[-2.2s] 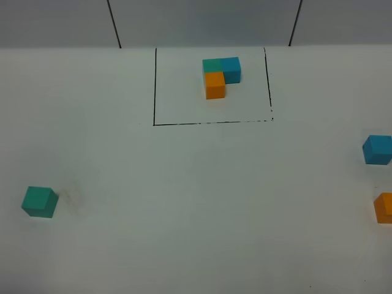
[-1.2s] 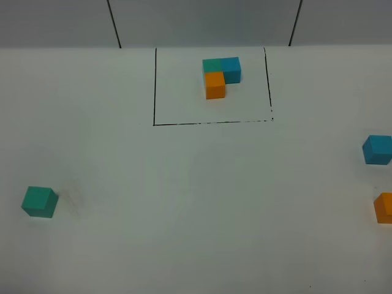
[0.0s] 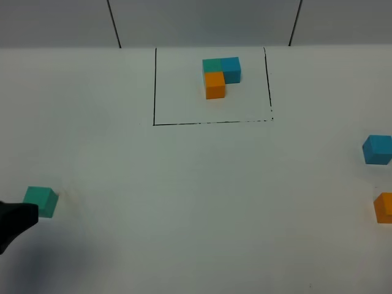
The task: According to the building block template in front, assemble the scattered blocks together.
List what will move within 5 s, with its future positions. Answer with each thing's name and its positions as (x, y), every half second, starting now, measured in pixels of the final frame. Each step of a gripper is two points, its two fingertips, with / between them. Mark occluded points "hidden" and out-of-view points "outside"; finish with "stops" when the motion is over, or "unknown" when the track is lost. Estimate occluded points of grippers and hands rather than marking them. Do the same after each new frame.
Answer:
green cube: (40, 202) (40, 202) (40, 202) (41, 200) (42, 198) (44, 195) (87, 176) (147, 150) (197, 130) (202, 140) (205, 146)
left gripper: (37, 219)/(37, 207) (21, 222)/(28, 200) (30, 217)/(37, 193) (38, 213)/(48, 192) (42, 212)/(56, 193) (47, 211)/(64, 194) (88, 193)/(102, 175) (144, 169)/(152, 148) (192, 151)/(194, 127) (197, 160)/(199, 136) (201, 165)/(203, 141)

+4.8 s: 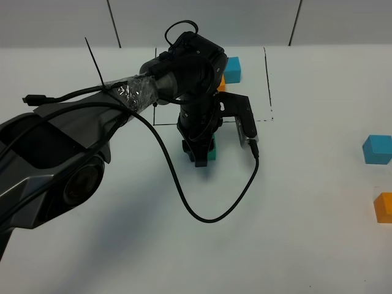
left gripper: (201, 165)/(203, 141) (200, 166)/(203, 140) (198, 167)/(202, 138) (197, 155)/(205, 129) (175, 113)/(186, 95) (128, 78)/(137, 53) outside outside outside outside outside

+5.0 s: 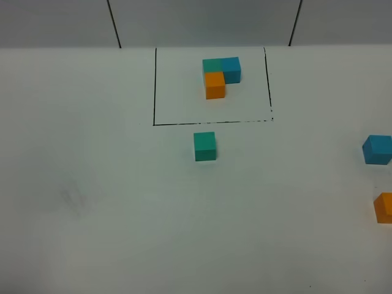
right gripper: outside outside outside outside outside outside outside (369, 150)/(374, 126) (365, 151)/(369, 127) (360, 153)/(363, 129) (356, 156)/(357, 132)

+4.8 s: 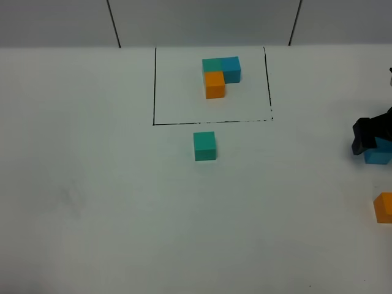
blue cube: (378, 149) (378, 149) (352, 142) (285, 133) (264, 136) (246, 140) (236, 144) (233, 144) (230, 144) stops
right gripper: (356, 154)/(359, 130) (356, 160)/(354, 138) (345, 153)/(330, 147) (297, 160)/(291, 134) (279, 159)/(272, 134) (261, 158)/(255, 134) (251, 160)/(245, 136) (247, 161)/(242, 137) (244, 161)/(239, 137) stops

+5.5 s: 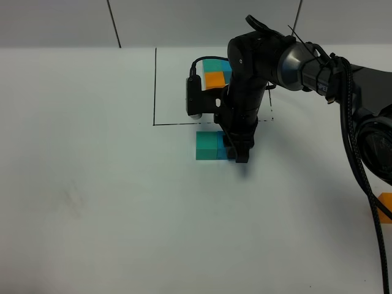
orange cube: (389, 208) (389, 208) (389, 208) (389, 208) (389, 208) (389, 208) (389, 208) (375, 209) hidden (211, 176) (209, 177)
right gripper: (241, 162)/(237, 138) (243, 161)/(238, 137) (243, 161)/(241, 136) (261, 149)/(256, 128) (337, 186)/(352, 172) (370, 204)/(391, 196) (371, 215)/(391, 211) (357, 223)/(384, 226) (290, 211)/(328, 213) (217, 195)/(250, 195) (197, 194)/(223, 192)

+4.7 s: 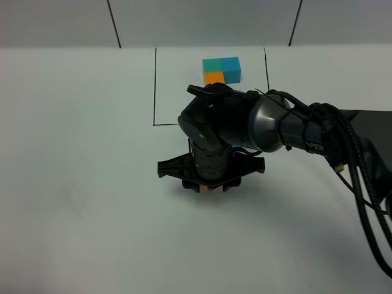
orange cube: (211, 176) (210, 177) (210, 178) (209, 176) (210, 174) (211, 172) (211, 170) (211, 168) stops
right gripper: (197, 192)/(225, 190) (197, 193)/(223, 192) (197, 193)/(223, 192) (197, 192)/(222, 192) (197, 190)/(222, 189) (198, 187)/(223, 186) (198, 185)/(223, 184) (198, 183)/(222, 182) stops

